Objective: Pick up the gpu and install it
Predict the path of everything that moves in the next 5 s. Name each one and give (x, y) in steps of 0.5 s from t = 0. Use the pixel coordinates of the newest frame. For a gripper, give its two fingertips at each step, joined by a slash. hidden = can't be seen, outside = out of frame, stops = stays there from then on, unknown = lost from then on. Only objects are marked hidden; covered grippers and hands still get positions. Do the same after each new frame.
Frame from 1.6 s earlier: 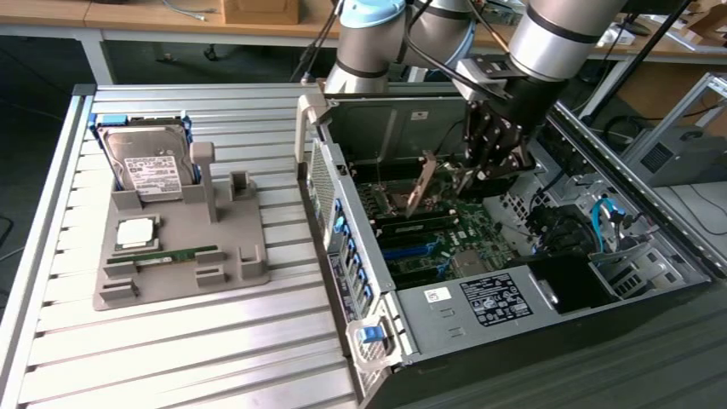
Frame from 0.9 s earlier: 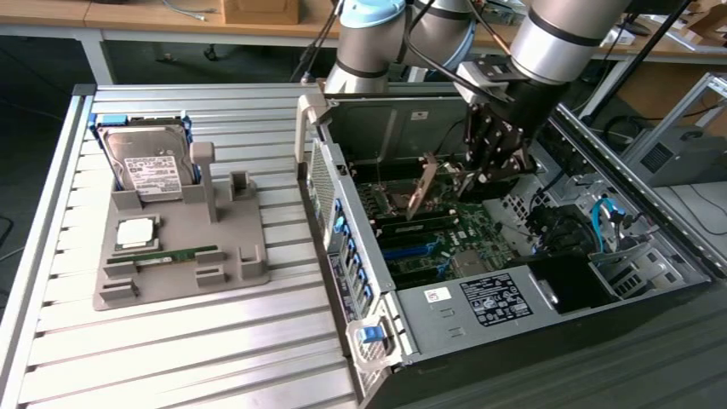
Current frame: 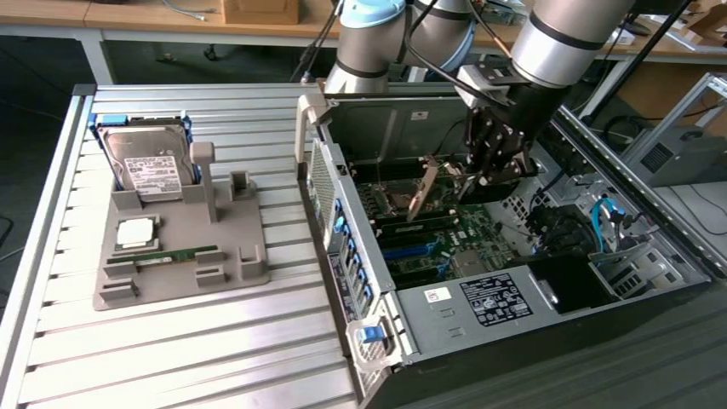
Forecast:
graphics card with metal bracket: (462, 190) (462, 190) (463, 192) (463, 194) (463, 194) (463, 194) (462, 195) (459, 196) (455, 198) stops
gripper: (469, 180)/(475, 189) (469, 181)/(475, 190) (469, 182)/(475, 192) (470, 183)/(475, 193) (470, 185)/(475, 194) (469, 185)/(475, 195) (468, 185)/(474, 195) (466, 186)/(472, 195) (461, 190)/(466, 199) stops

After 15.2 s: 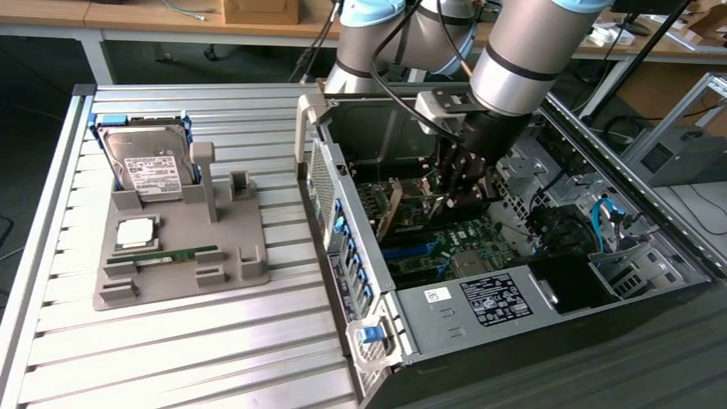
graphics card with metal bracket: (431, 209) (430, 210) (430, 210) (429, 211) (427, 211) (424, 213) (422, 214) (419, 215) (416, 217) (413, 219) (412, 222)
gripper: (439, 201)/(444, 210) (438, 201)/(443, 211) (438, 201)/(443, 211) (437, 202)/(442, 212) (435, 203)/(440, 213) (433, 204)/(437, 214) (431, 205)/(436, 215) (428, 206)/(433, 216) (426, 208)/(430, 219) (424, 210)/(429, 221) (423, 214)/(428, 225)

